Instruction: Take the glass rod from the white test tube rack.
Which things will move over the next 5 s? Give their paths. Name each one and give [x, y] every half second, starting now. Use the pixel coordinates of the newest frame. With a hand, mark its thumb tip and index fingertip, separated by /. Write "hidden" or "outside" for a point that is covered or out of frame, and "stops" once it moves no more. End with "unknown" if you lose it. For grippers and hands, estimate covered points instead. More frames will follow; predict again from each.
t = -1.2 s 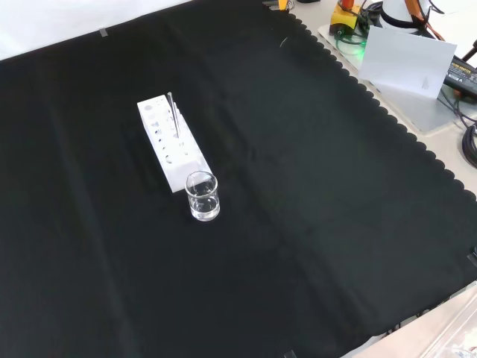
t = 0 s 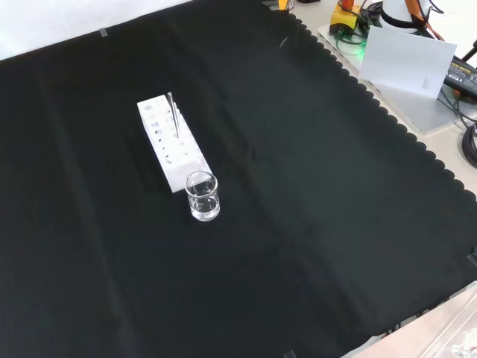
white robot hand: outside outside outside outside outside outside outside [211, 40]/[146, 15] [201, 51]/[134, 28] [200, 67]/[136, 50] [206, 86]/[145, 75]

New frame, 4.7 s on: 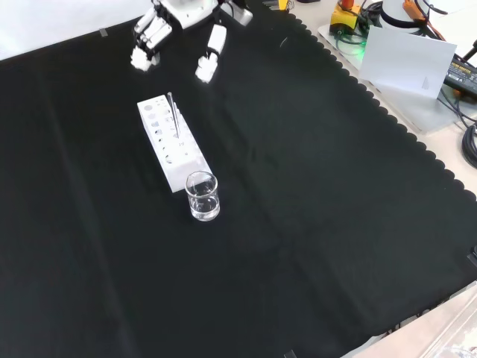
glass rod: [176, 125] [176, 125] [176, 125] [176, 125] [176, 125] [175, 124] [173, 124] [171, 124] [172, 123] [174, 115] [175, 103]
white robot hand: [203, 79]/[140, 66] [207, 89]/[148, 79] [210, 96]/[151, 89] [205, 101]/[152, 95] [198, 108]/[154, 100] [190, 109]/[155, 101] [181, 109]/[156, 102] [173, 108]/[157, 103] [174, 107]/[161, 103] [178, 99]/[164, 95] [181, 87]/[165, 84]

